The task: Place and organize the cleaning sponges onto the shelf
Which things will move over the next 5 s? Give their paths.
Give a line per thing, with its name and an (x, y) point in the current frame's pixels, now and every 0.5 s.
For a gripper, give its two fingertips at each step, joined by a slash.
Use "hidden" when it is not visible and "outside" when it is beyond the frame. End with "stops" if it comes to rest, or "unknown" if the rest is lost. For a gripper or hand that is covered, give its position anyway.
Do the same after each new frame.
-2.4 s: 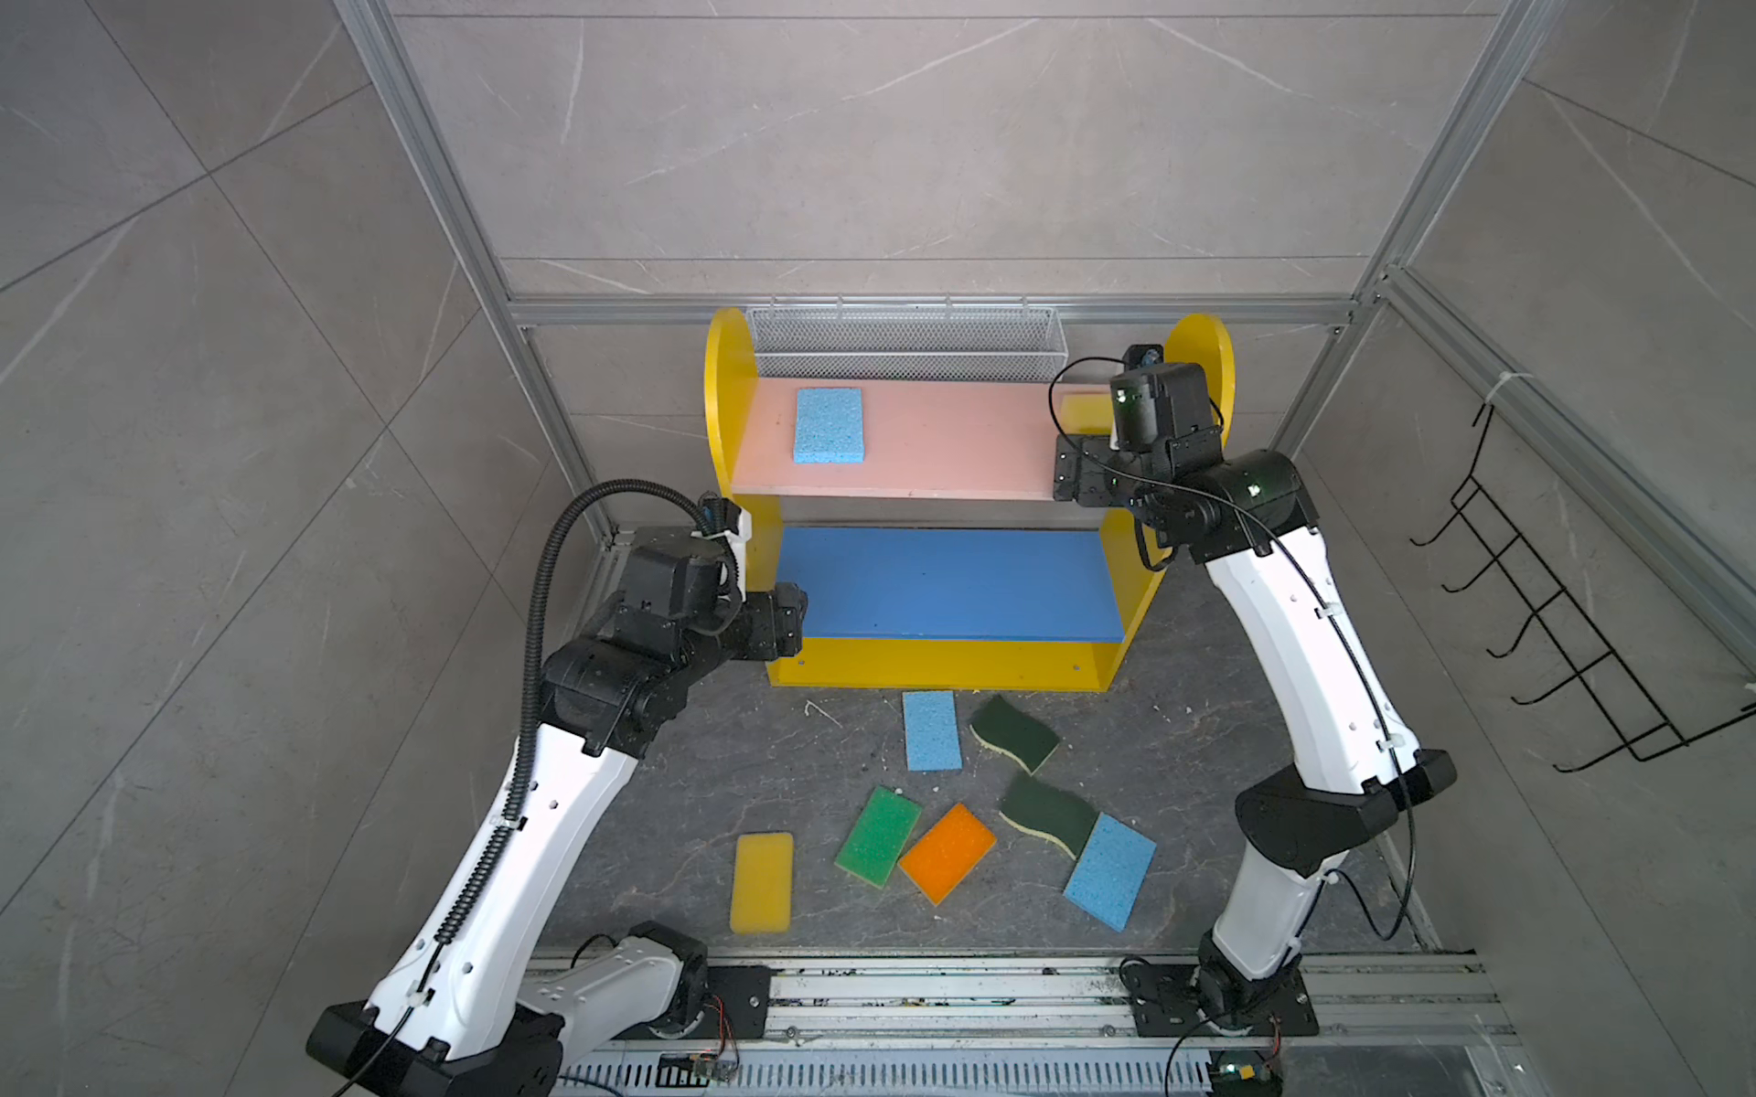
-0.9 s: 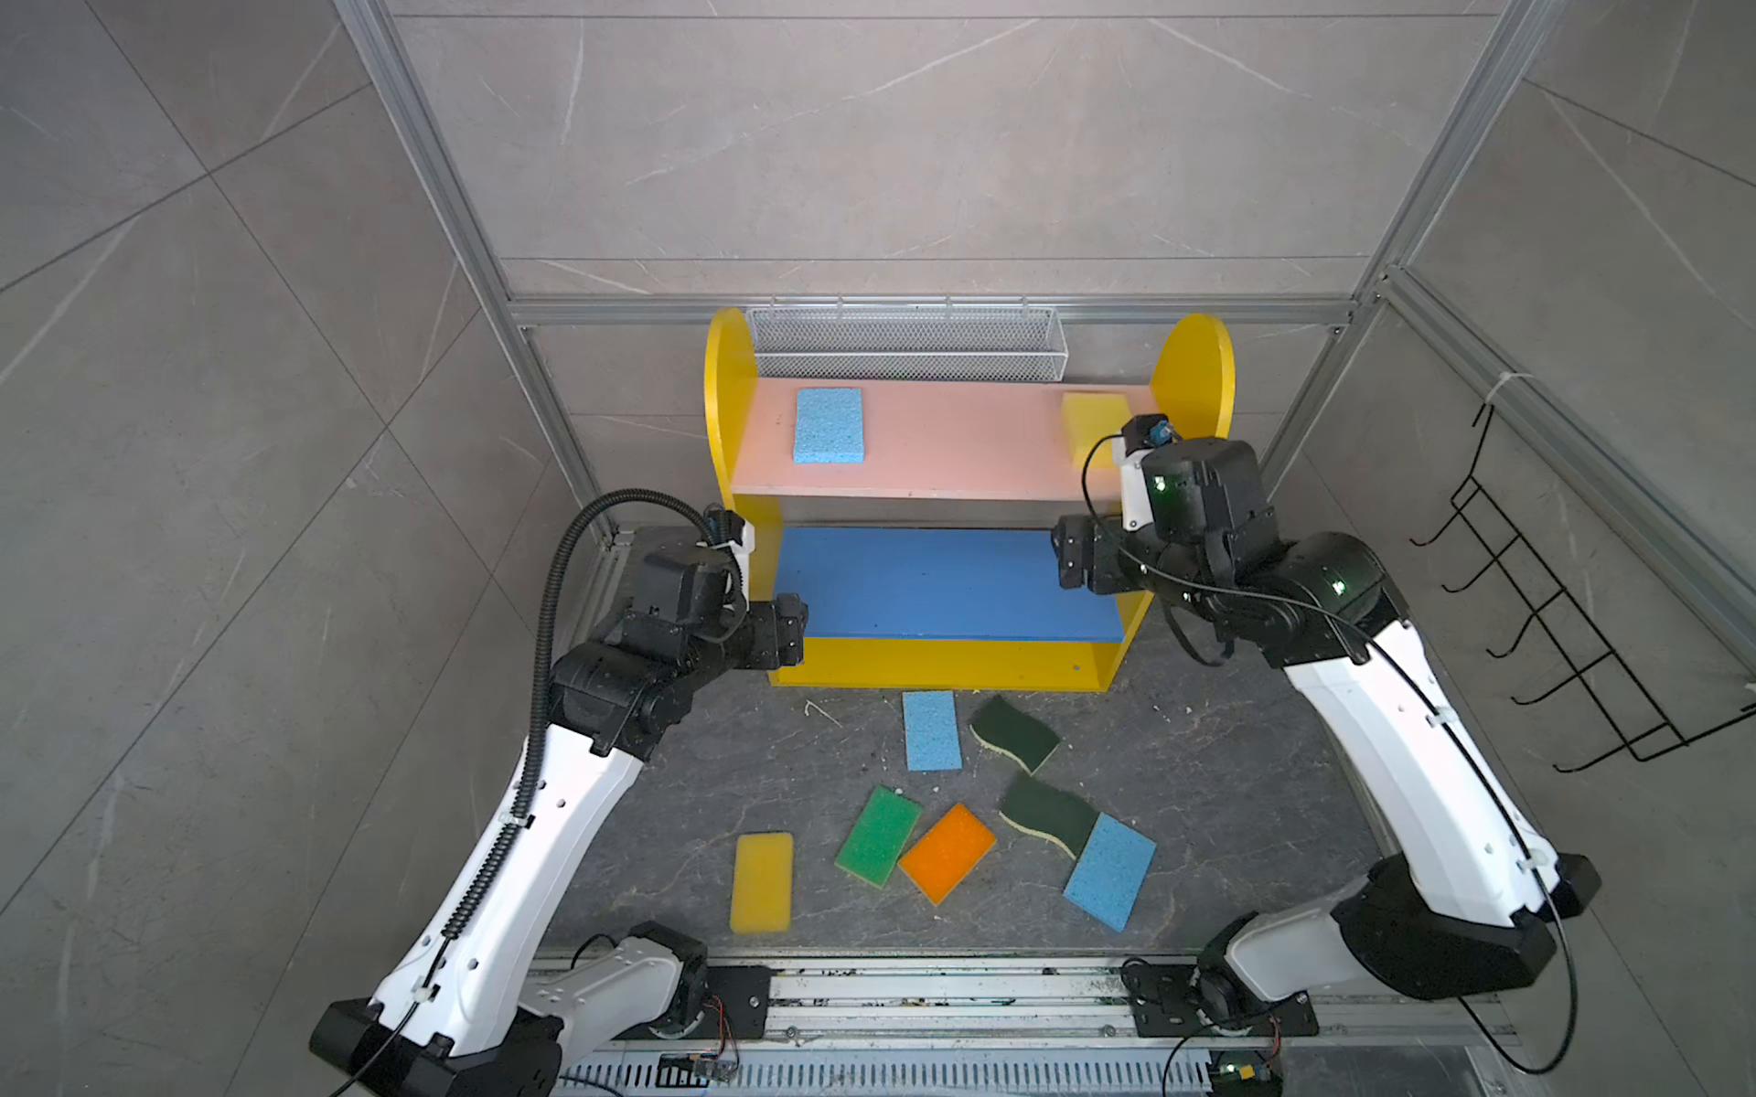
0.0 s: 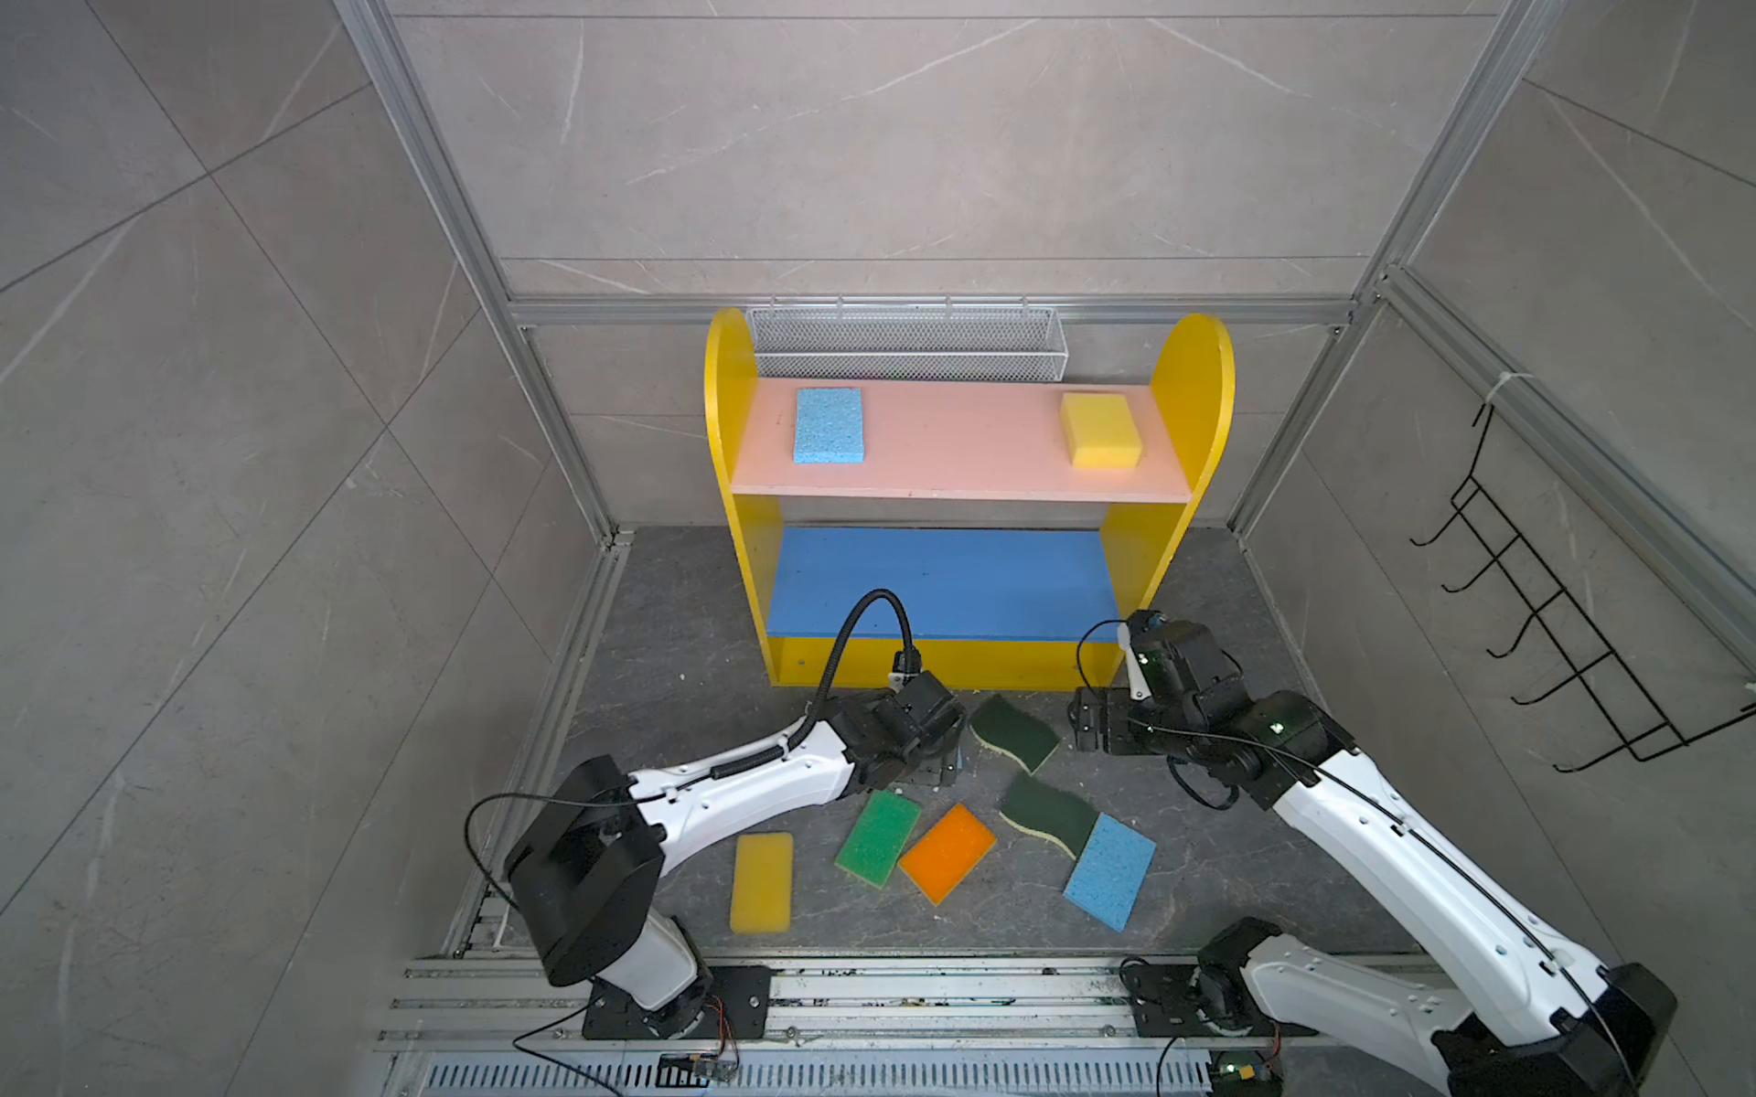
light blue sponge: hidden hidden hidden hidden hidden hidden (979, 642) (967, 572) (960, 453) (999, 395) (993, 388)
robot's left gripper: (880, 748)/(944, 753) (905, 755)/(969, 755) (906, 758)/(970, 758) (908, 754)/(965, 753) (907, 757)/(951, 759) (900, 752)/(942, 760) (905, 710)/(953, 724) (931, 616)/(986, 639) (923, 500)/(974, 513) (954, 439)/(1003, 444) (954, 436)/(1005, 436)
robot's right gripper: (1071, 712)/(1145, 711) (1097, 714)/(1170, 723) (1104, 711)/(1175, 723) (1108, 712)/(1180, 724) (1113, 715)/(1184, 729) (1125, 722)/(1198, 737) (1126, 722)/(1199, 736) (1120, 713)/(1191, 727) (1116, 708)/(1186, 720) stops

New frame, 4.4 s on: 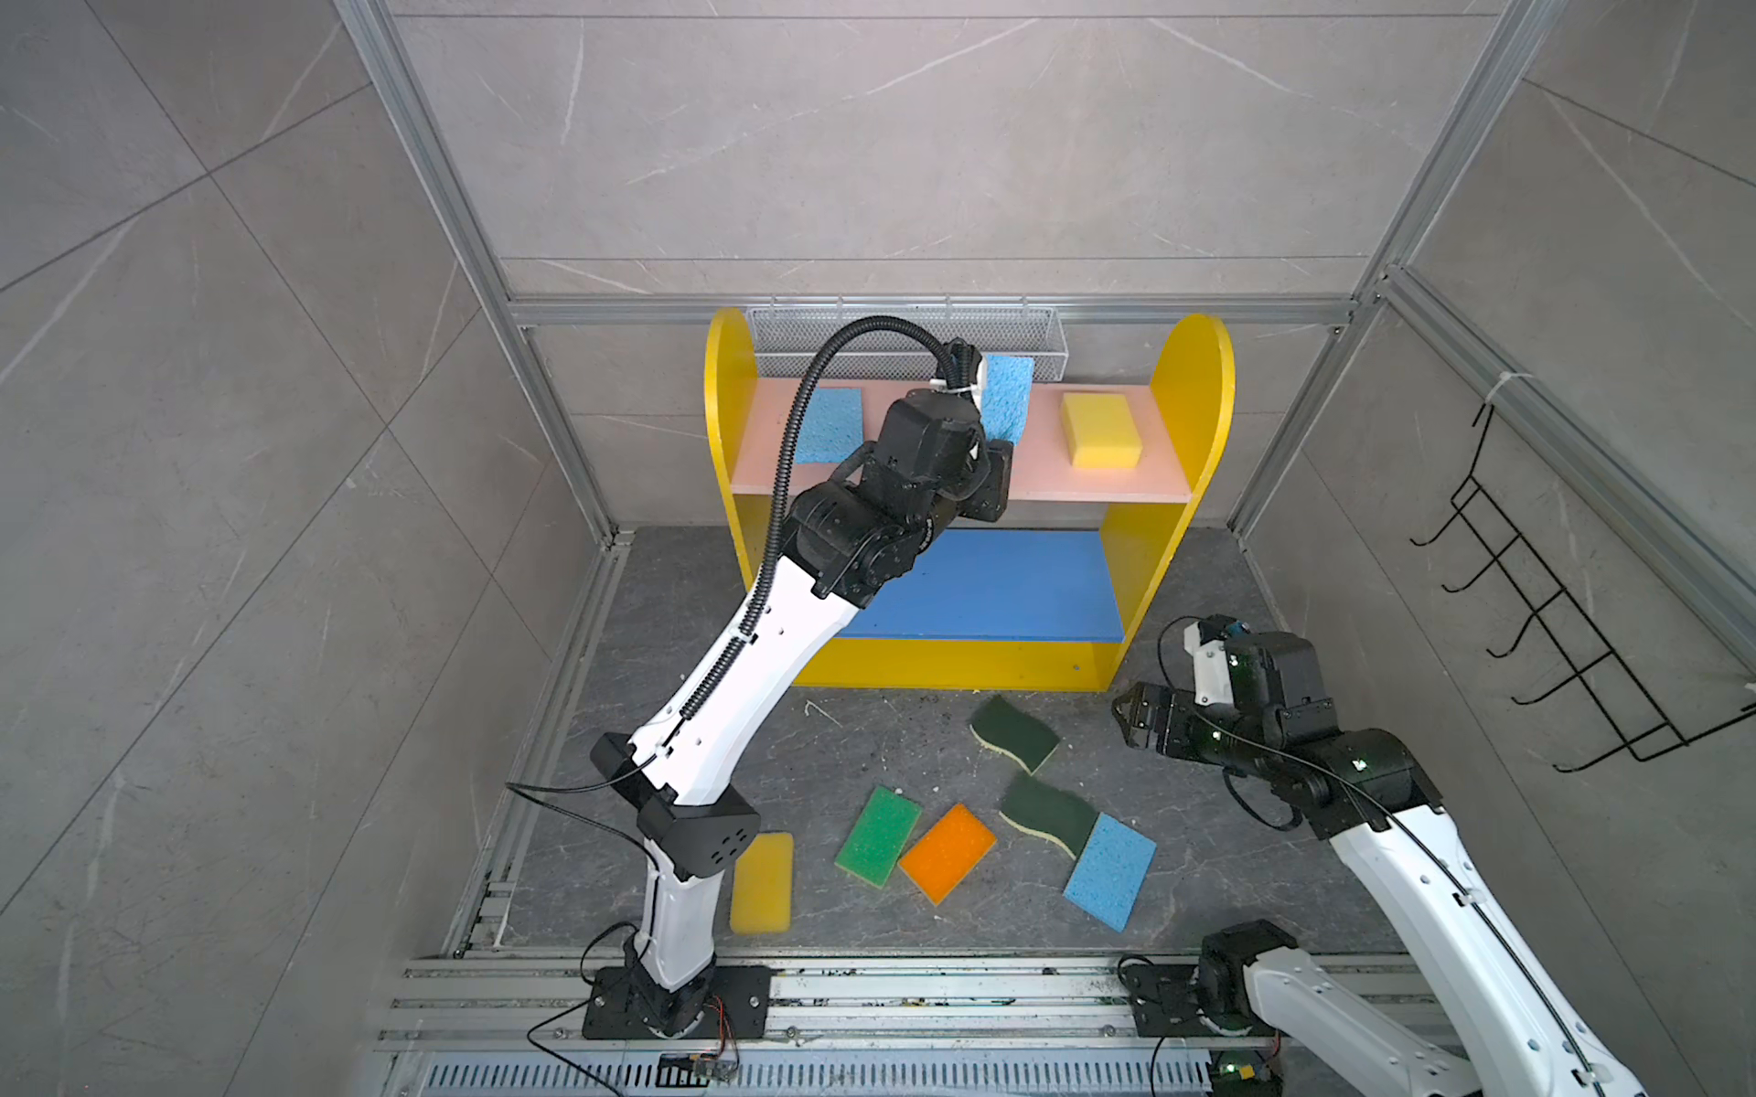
light blue sponge: (1001, 398) (993, 387) (991, 391) (985, 408) (977, 431) stops
robot's left gripper: (957, 445)/(1007, 452) (956, 436)/(1006, 437) (949, 442)/(1006, 440) (942, 443)/(1004, 440) (935, 442)/(1005, 436) (933, 448)/(1003, 439) (924, 460)/(994, 450) (935, 464)/(1003, 455) (950, 461)/(1017, 452) (963, 468)/(1030, 461) (921, 495)/(991, 494)
robot's right gripper: (1114, 706)/(1184, 718) (1112, 707)/(1181, 718) (1108, 705)/(1177, 716) (1107, 705)/(1175, 716) (1107, 705)/(1174, 716) (1107, 705)/(1175, 716) (1108, 703)/(1175, 714) (1113, 704)/(1180, 715) (1114, 705)/(1181, 715) (1117, 707)/(1184, 717) (1135, 674)/(1202, 684)

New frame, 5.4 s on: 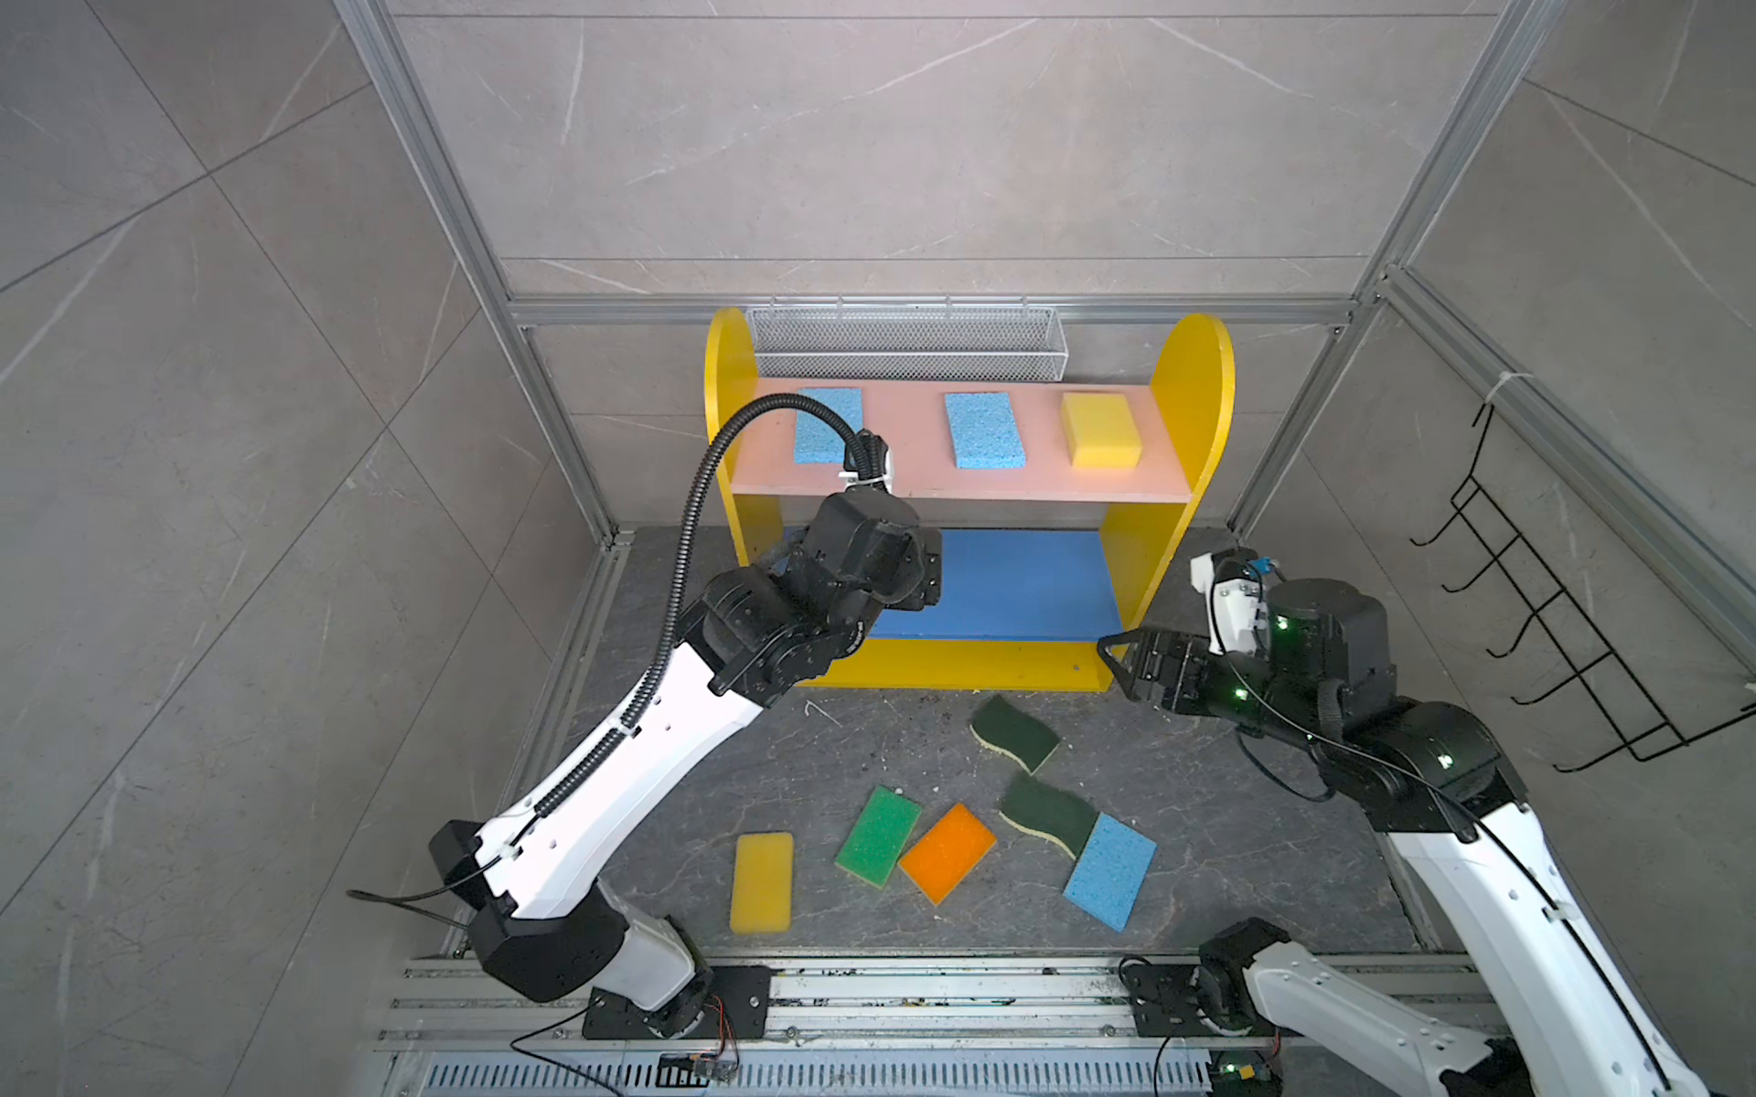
robot's left gripper: (858, 539)/(929, 543) (798, 583)/(867, 585) (777, 647)/(844, 650) (757, 652)/(825, 652) (750, 651)/(818, 651) stops
robot's right gripper: (1097, 645)/(1159, 652) (976, 594)/(1050, 575) (924, 477)/(1012, 455) (949, 460)/(1033, 448) (943, 458)/(1025, 449) (947, 452)/(1018, 445) (942, 453)/(1011, 447) (936, 456)/(1004, 449) (933, 456)/(999, 447) (923, 457)/(999, 447) (923, 474)/(1004, 461)

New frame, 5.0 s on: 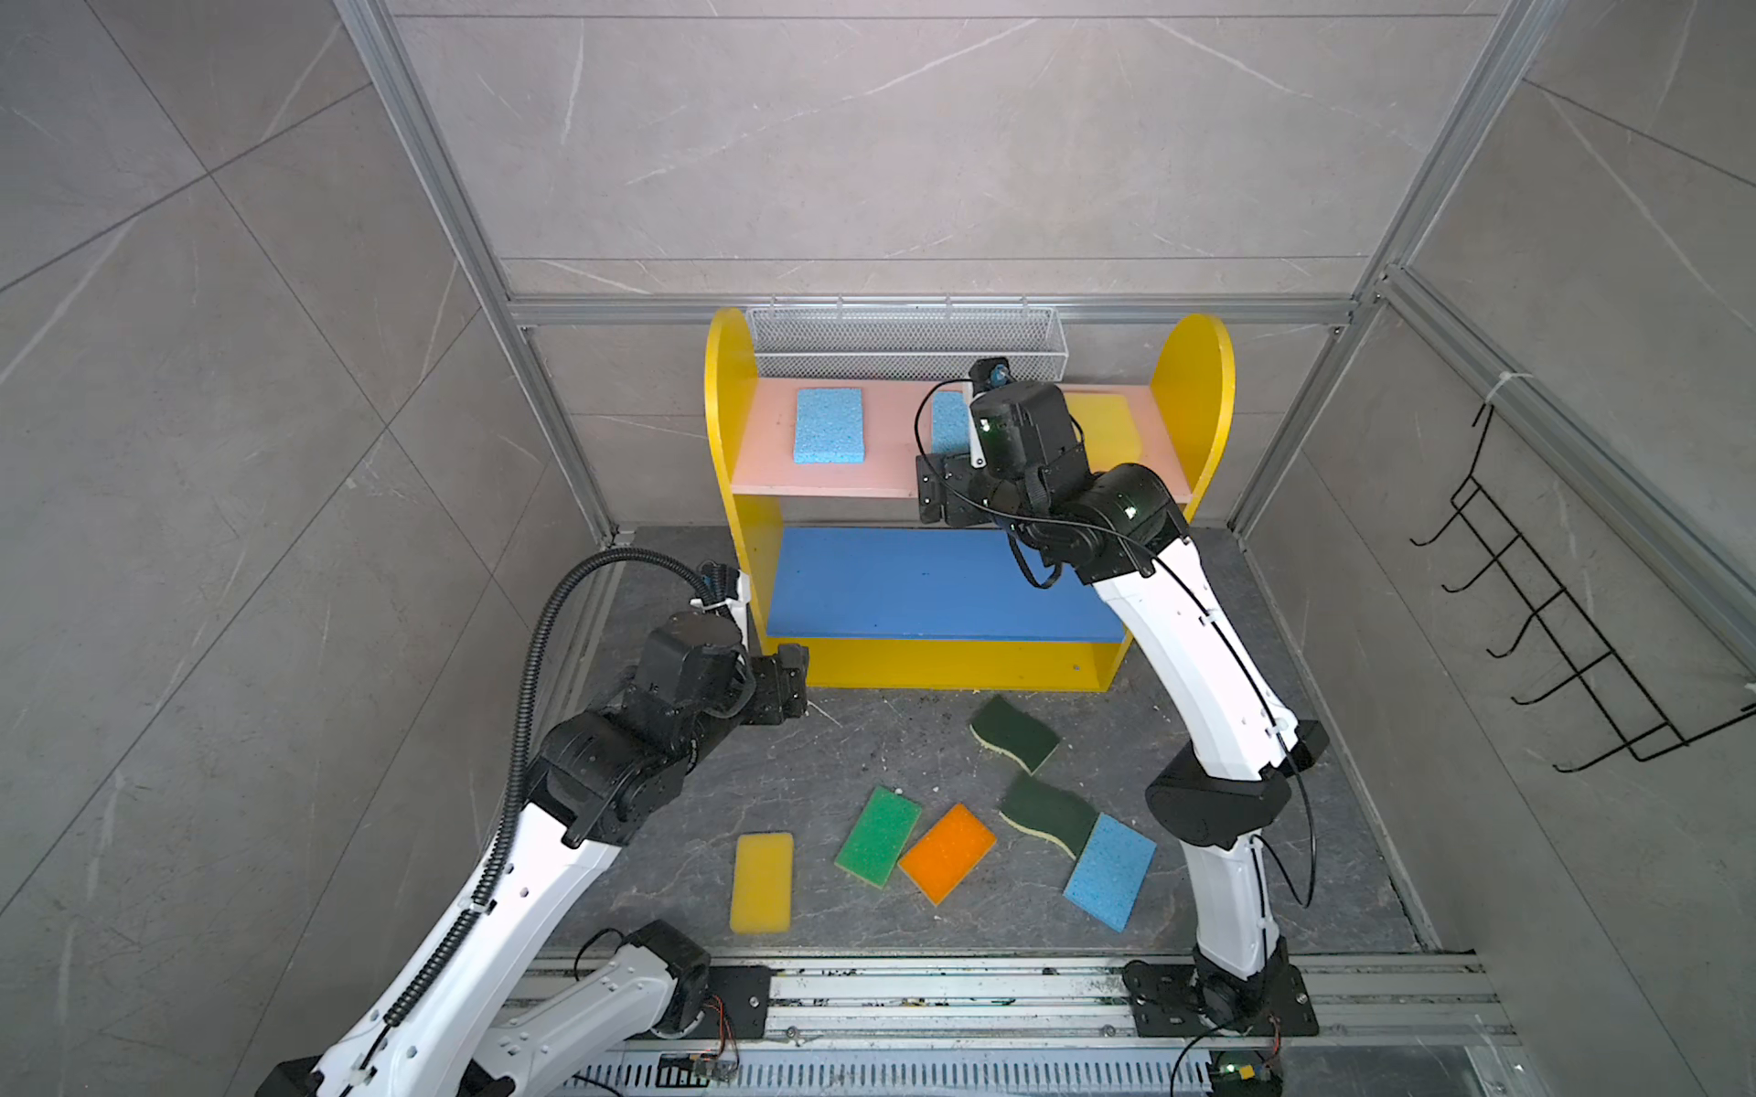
robot's left gripper: (738, 657)/(806, 655) (740, 660)/(807, 658) (757, 692)/(820, 693) (767, 675)/(828, 676) (767, 721)/(826, 722) (765, 755)/(823, 751) (770, 765)/(826, 760) (774, 779)/(831, 779) stops
robot's right gripper: (923, 474)/(1004, 461) (948, 500)/(1032, 483) (1004, 621)/(1090, 596) (1074, 760)/(1156, 752) (1085, 787)/(1168, 784) (1036, 783)/(1112, 779) (1043, 799)/(1117, 801) (1066, 820)/(1141, 834) (1082, 852)/(1158, 877) (1084, 872)/(1159, 901) (1070, 888)/(1146, 913)

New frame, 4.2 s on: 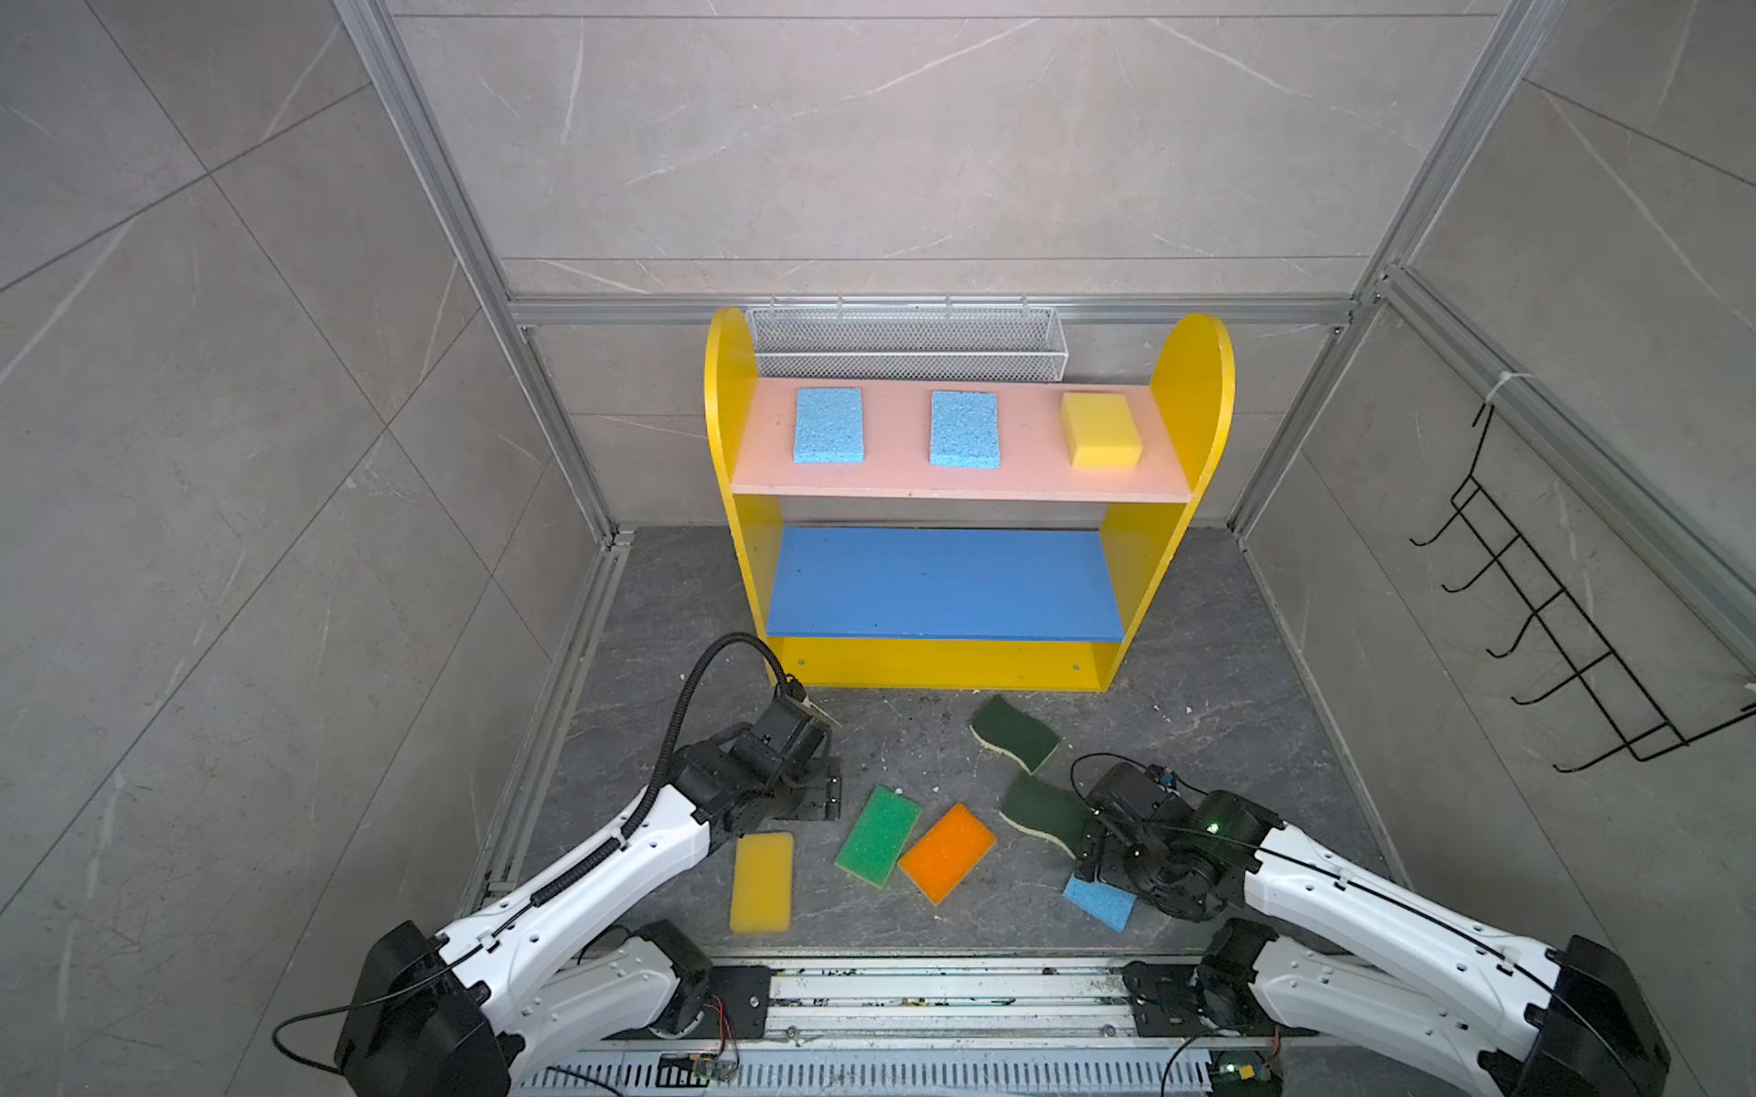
robot's right gripper: (1083, 863)/(1159, 890) (1080, 881)/(1155, 910) (1065, 885)/(1140, 909) (1062, 867)/(1136, 893) (1034, 824)/(1110, 827) (1027, 837)/(1099, 826) (1020, 824)/(1089, 811) (1003, 784)/(1071, 772) (1021, 791)/(1090, 781) stops

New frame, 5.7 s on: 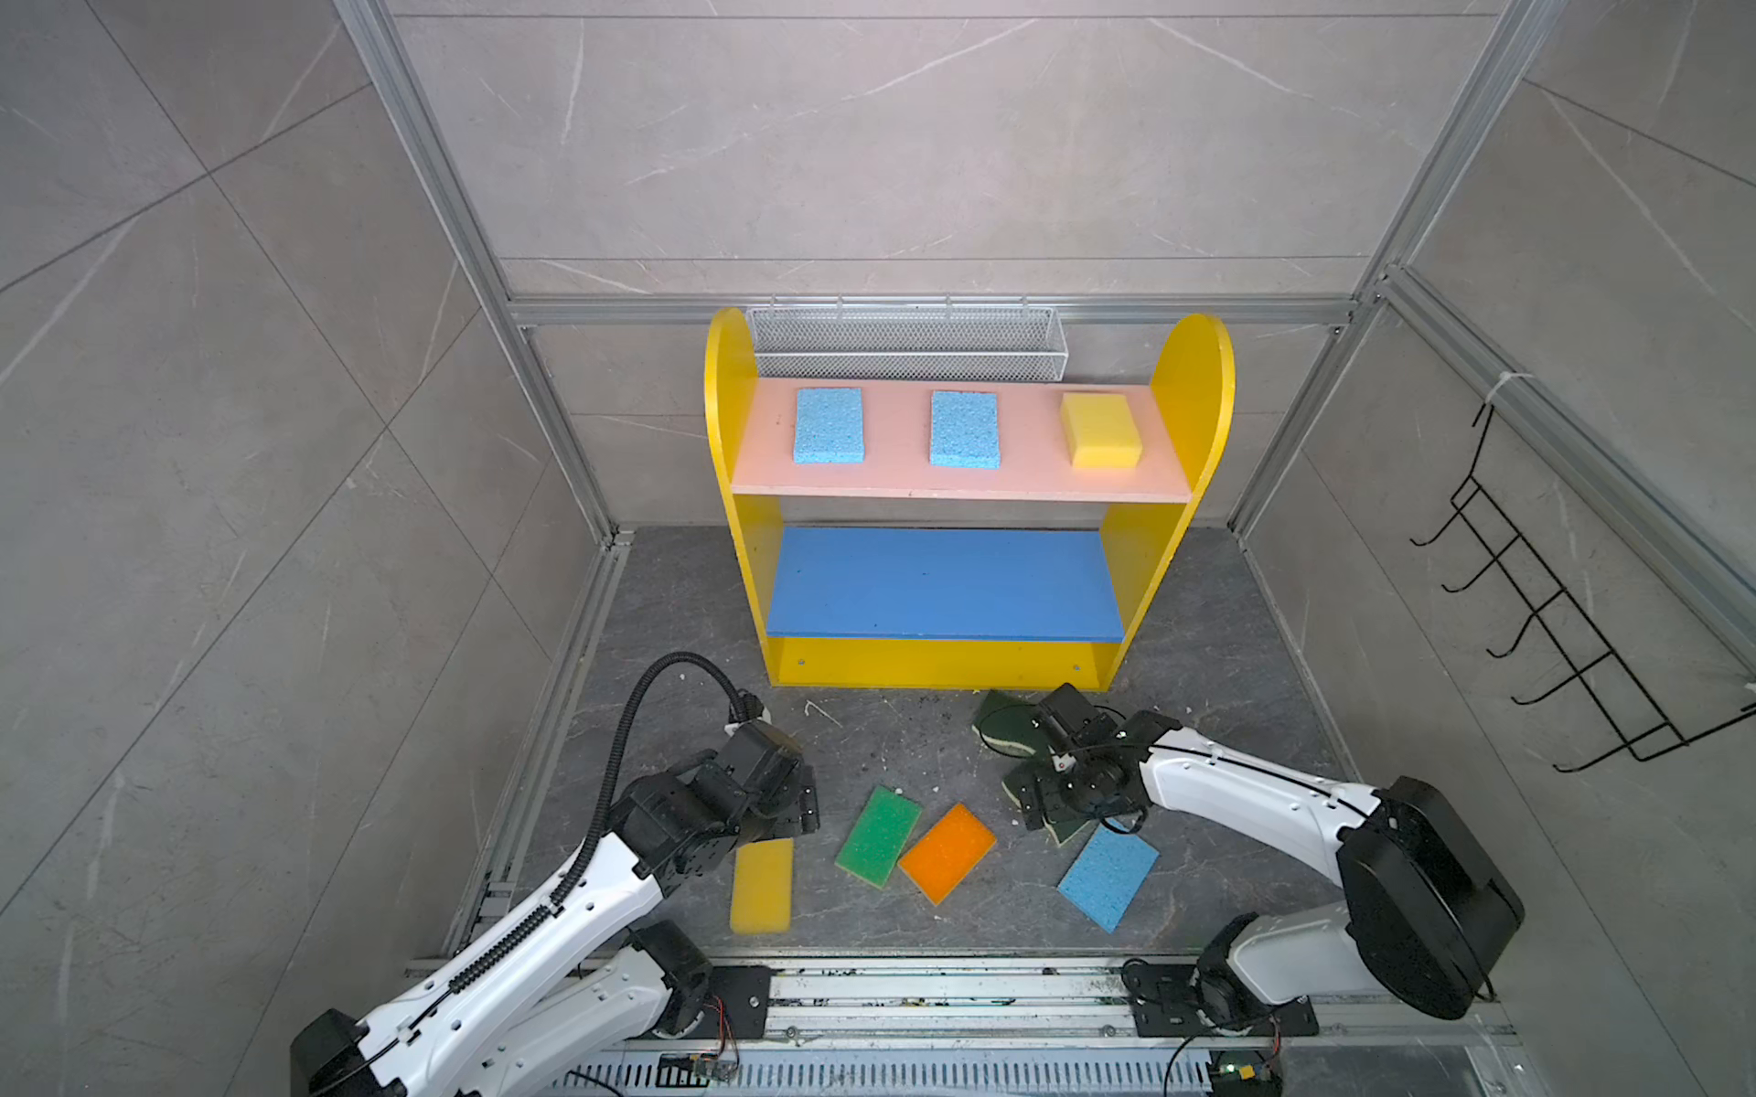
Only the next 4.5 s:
dark green wavy sponge: (1048, 804) (1045, 801) (1035, 787) (1031, 758) (1042, 678) (1046, 609) hidden hidden hidden hidden
robot's left gripper: (752, 805)/(813, 794) (753, 815)/(815, 806) (750, 814)/(812, 806) (742, 807)/(805, 798) (758, 776)/(819, 768) (767, 742)/(829, 739) (771, 734)/(833, 732) stops
robot's right gripper: (1025, 811)/(1092, 799) (1023, 825)/(1089, 813) (1026, 819)/(1070, 812) (1032, 786)/(1068, 783) (1026, 691)/(1064, 693) (1038, 644)/(1073, 654) (1024, 594)/(1060, 607) (1028, 593)/(1066, 604) (1032, 595)/(1074, 607) (1038, 596)/(1081, 607)

